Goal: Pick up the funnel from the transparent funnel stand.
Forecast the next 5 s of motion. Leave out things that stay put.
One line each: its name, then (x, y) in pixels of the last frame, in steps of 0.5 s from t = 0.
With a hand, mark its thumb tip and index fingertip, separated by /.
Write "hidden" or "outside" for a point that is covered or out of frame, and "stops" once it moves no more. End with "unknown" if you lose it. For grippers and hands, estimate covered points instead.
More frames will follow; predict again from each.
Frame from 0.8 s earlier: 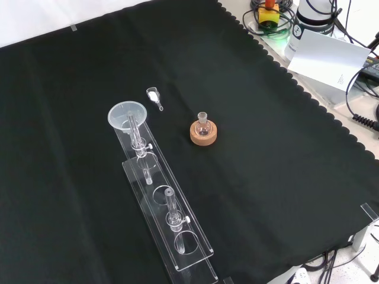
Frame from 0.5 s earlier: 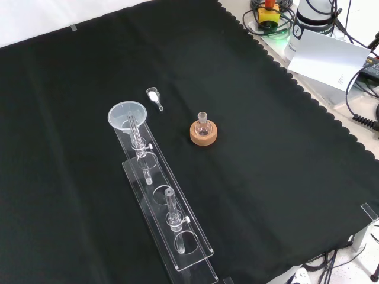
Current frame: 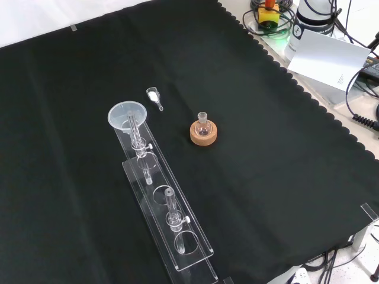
white five-fingered robot hand: outside outside outside outside (148, 62)/(89, 61) (159, 84)/(98, 90) (165, 98)/(102, 105) (163, 107)/(101, 113) (160, 111)/(98, 117) (159, 115)/(96, 122) (160, 120)/(98, 128)

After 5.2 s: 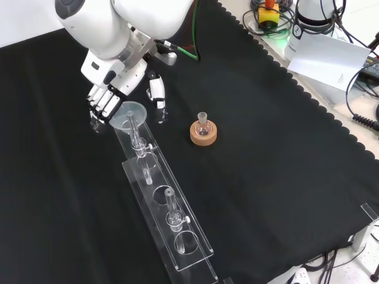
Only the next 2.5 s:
translucent plastic funnel: (127, 118) (127, 118) (127, 118) (128, 115) (128, 101) (127, 89)
white five-fingered robot hand: (160, 122)/(99, 131) (160, 124)/(99, 133) (157, 124)/(100, 134) (153, 121)/(101, 130) (153, 109)/(101, 114) (153, 99)/(101, 102)

